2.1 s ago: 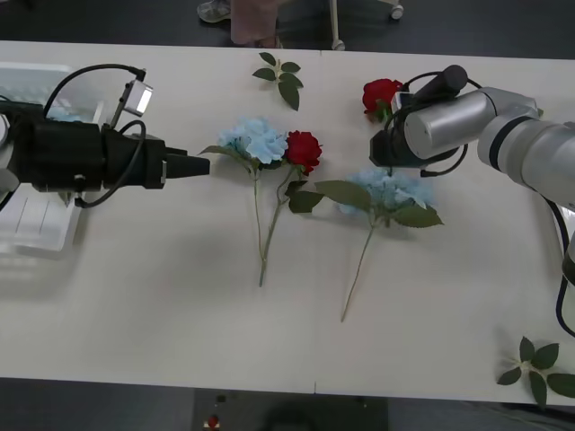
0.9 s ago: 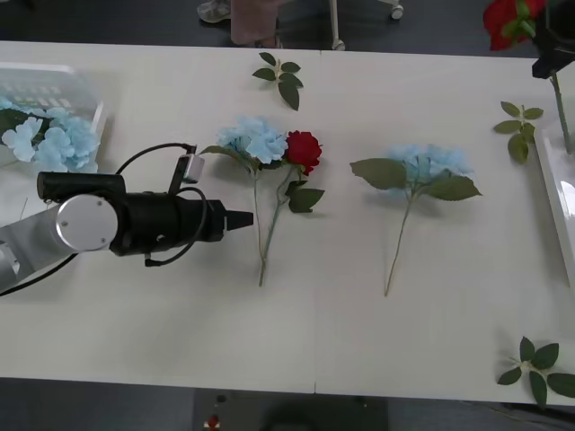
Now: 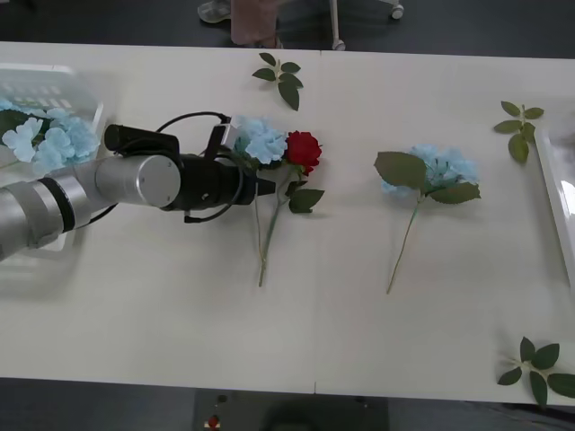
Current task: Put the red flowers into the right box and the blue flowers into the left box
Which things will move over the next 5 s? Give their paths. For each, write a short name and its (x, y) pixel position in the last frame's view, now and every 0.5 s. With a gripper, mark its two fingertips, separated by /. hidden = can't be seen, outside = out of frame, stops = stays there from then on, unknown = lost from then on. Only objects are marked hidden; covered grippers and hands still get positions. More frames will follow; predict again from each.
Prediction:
blue hydrangea: (252, 165) (252, 165) (252, 165) (252, 165) (261, 161) (256, 171) (260, 190) (256, 195) stops
red rose: (296, 189) (296, 189) (296, 189) (296, 189) (304, 184) (305, 185) (311, 189) stops
robot's left gripper: (273, 187)/(238, 185) (264, 196)/(238, 190) (265, 201)/(240, 193) (265, 202)/(240, 194) (273, 193)/(250, 188) (253, 199)/(252, 199) (252, 219)/(252, 219) (203, 207)/(203, 207) (209, 202)/(188, 199) (249, 234)/(215, 224) (253, 248)/(218, 239)
robot's right gripper: outside outside outside outside outside (476, 160)/(511, 176) (402, 195)/(437, 206) (378, 211)/(412, 221) (380, 219)/(414, 228) (394, 237)/(423, 244) (415, 231)/(415, 231)

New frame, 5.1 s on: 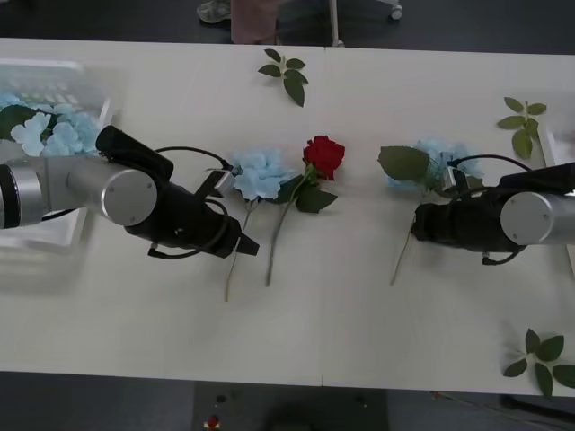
blue hydrangea: (427, 188) (420, 176) (419, 171) (427, 183) (422, 183) (420, 180) (421, 168) (434, 124) (446, 80) (454, 39) (429, 27)
blue hydrangea: (255, 196) (255, 196) (255, 196) (255, 196) (255, 196) (255, 196) (255, 196) (254, 196) (253, 196) (251, 196) (232, 184)
robot's left gripper: (256, 249)/(221, 239) (265, 245)/(229, 237) (252, 219)/(216, 220) (257, 214)/(220, 219) (239, 224)/(199, 217) (254, 221)/(211, 216) (265, 229)/(220, 223) (259, 227)/(215, 221) (256, 225)/(226, 219) (243, 222)/(242, 222) (231, 211)/(231, 210)
robot's right gripper: (413, 229)/(413, 229) (400, 214)/(415, 218) (400, 210)/(425, 215) (454, 235)/(482, 237) (404, 221)/(429, 229) (383, 208)/(400, 214) (396, 209)/(397, 209) (410, 216)/(411, 216) (424, 145)/(425, 145) (421, 64)/(422, 64) (403, 59)/(403, 59)

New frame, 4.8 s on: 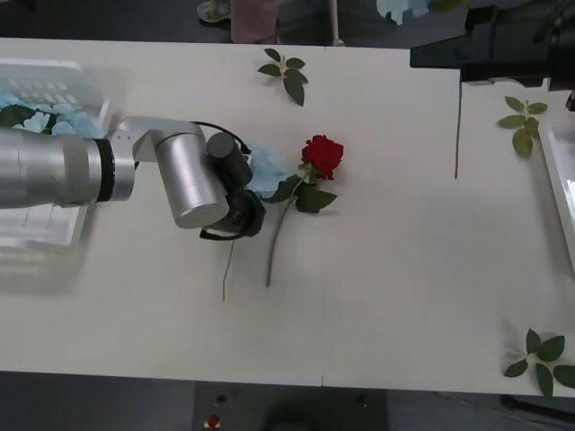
blue hydrangea: (447, 20) (402, 38) (352, 41) (316, 41) (280, 41) stops
blue hydrangea: (248, 195) (208, 169) (187, 95) (160, 60) (133, 25) (36, 41) (4, 83) (8, 98) (18, 114) (27, 127) (27, 127)
robot's left gripper: (242, 222)/(242, 222) (196, 195)/(196, 195) (179, 128)/(178, 128) (184, 61)/(184, 62) (138, 43)/(138, 44) (32, 72)/(32, 72) outside outside (17, 147)/(17, 147) (32, 151)/outside outside
robot's right gripper: (412, 55)/(412, 55) (365, 80)/(365, 80) (315, 83)/(316, 83) (252, 75)/(252, 75) stops

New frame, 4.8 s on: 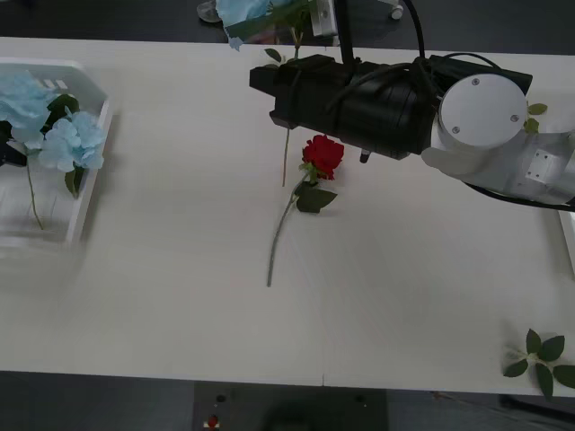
blue hydrangea: (280, 41) (280, 41) (280, 41) (280, 41) (280, 41) (281, 41) (282, 41) (284, 40) (283, 40) (267, 37) (190, 31)
robot's left gripper: (21, 161)/outside (18, 99)/outside (73, 74)/(68, 70) (144, 112)/(154, 98) (198, 147)/(211, 135) (257, 172)/(263, 157) (303, 163)/(301, 148) (307, 156)/(304, 147) (307, 152)/(307, 152) (301, 148)/(301, 148) (228, 139)/(228, 139)
robot's right gripper: (252, 73)/(252, 73) (252, 73)/(252, 73) (252, 73)/(252, 73) (252, 73)/(252, 73) (252, 73)/(252, 73) (252, 73)/(252, 73) (253, 72)/(253, 72) (255, 72)/(255, 72) (254, 72)/(256, 71) (238, 76)/(275, 66) (233, 132)/(270, 123)

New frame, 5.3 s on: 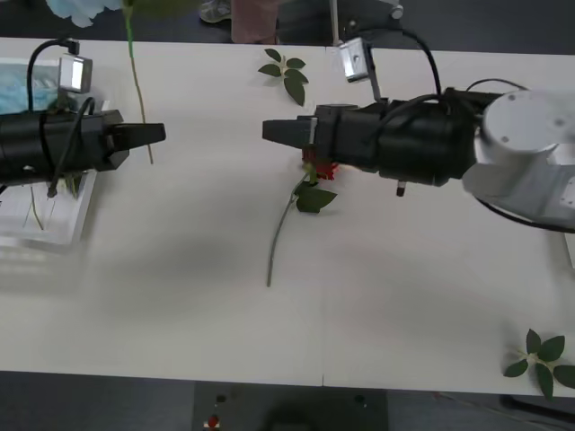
blue hydrangea: (124, 27) (65, 40) (5, 52) hidden (2, 106) (4, 122) (4, 126) (4, 126) (4, 126) (4, 126) hidden
robot's left gripper: (165, 131)/(165, 131) (41, 129)/(41, 129) outside outside outside outside outside outside outside (122, 115)/(87, 119) (225, 150)/(186, 146)
robot's right gripper: (262, 126)/(293, 122) (430, 130)/(433, 111) (449, 131)/(471, 123) (489, 176)/(506, 137) (504, 174)/(506, 125) (440, 174)/(449, 132) stops

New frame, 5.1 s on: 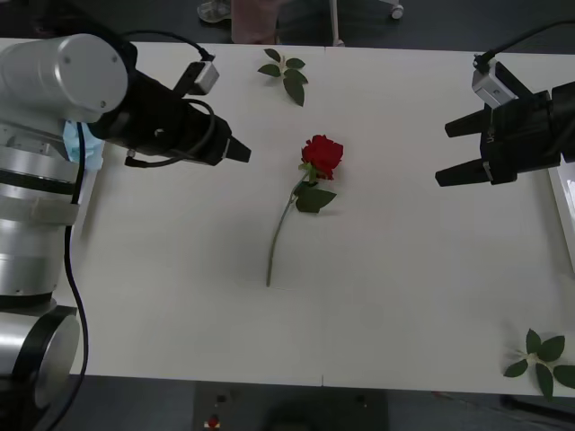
red rose: (309, 189) (309, 189) (309, 189) (309, 189) (308, 191) (309, 191) (311, 189) (308, 170) (260, 126) (208, 78) (203, 59)
robot's left gripper: (244, 154)/(205, 148) (312, 185)/(270, 177) (321, 194)/(277, 185) (313, 187)/(272, 179) (311, 199)/(271, 187) (307, 204)/(285, 197) (297, 200)/(296, 200) (294, 188)/(294, 188) (247, 140)/(247, 140) (181, 83)/(180, 83) (192, 55)/(192, 55)
robot's right gripper: (438, 175)/(446, 133) (438, 175)/(446, 133) (438, 175)/(446, 133) (438, 175)/(446, 133) (438, 175)/(446, 133) (438, 175)/(446, 133) (438, 175)/(446, 133) (438, 175)/(446, 133) (438, 175)/(446, 133) (438, 175)/(446, 133) (410, 168)/(417, 140)

